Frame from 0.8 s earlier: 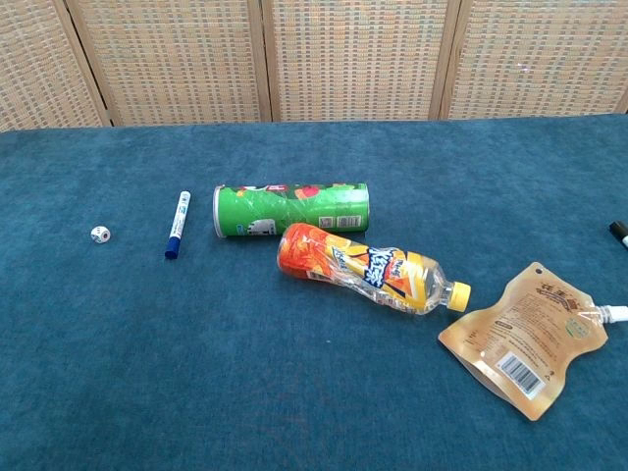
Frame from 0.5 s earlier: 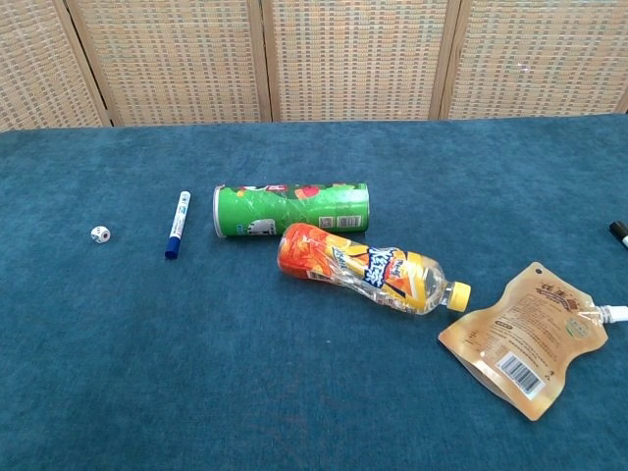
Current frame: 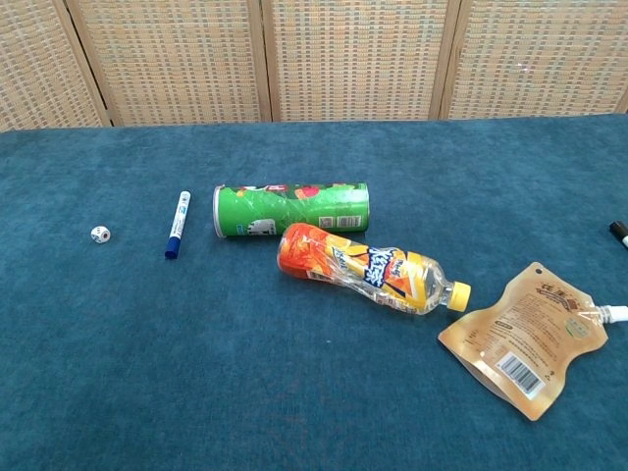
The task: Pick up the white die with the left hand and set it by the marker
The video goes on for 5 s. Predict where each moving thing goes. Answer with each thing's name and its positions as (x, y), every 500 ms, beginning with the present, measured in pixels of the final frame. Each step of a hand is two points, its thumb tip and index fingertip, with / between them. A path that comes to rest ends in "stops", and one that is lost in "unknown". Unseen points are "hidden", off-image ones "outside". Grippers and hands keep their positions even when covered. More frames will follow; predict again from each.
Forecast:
robot hand: outside outside outside (9, 207)/(24, 175) (35, 221)/(59, 194) (64, 234)/(85, 209) (76, 238)/(95, 215) (90, 241)/(106, 219) (95, 241)/(110, 224) (94, 241)/(105, 226) (97, 237)/(105, 223)

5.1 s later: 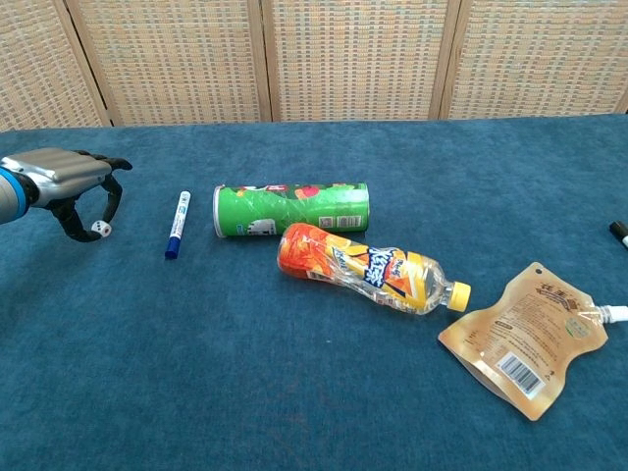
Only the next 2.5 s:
white die: (101, 229) (138, 168) (156, 131) (174, 174) (178, 267) (178, 266)
robot hand: (98, 235)/(105, 222) (135, 175)/(141, 159) (155, 139)/(159, 123) (153, 130)/(168, 103) (117, 139)/(140, 93) (28, 164)/(57, 91)

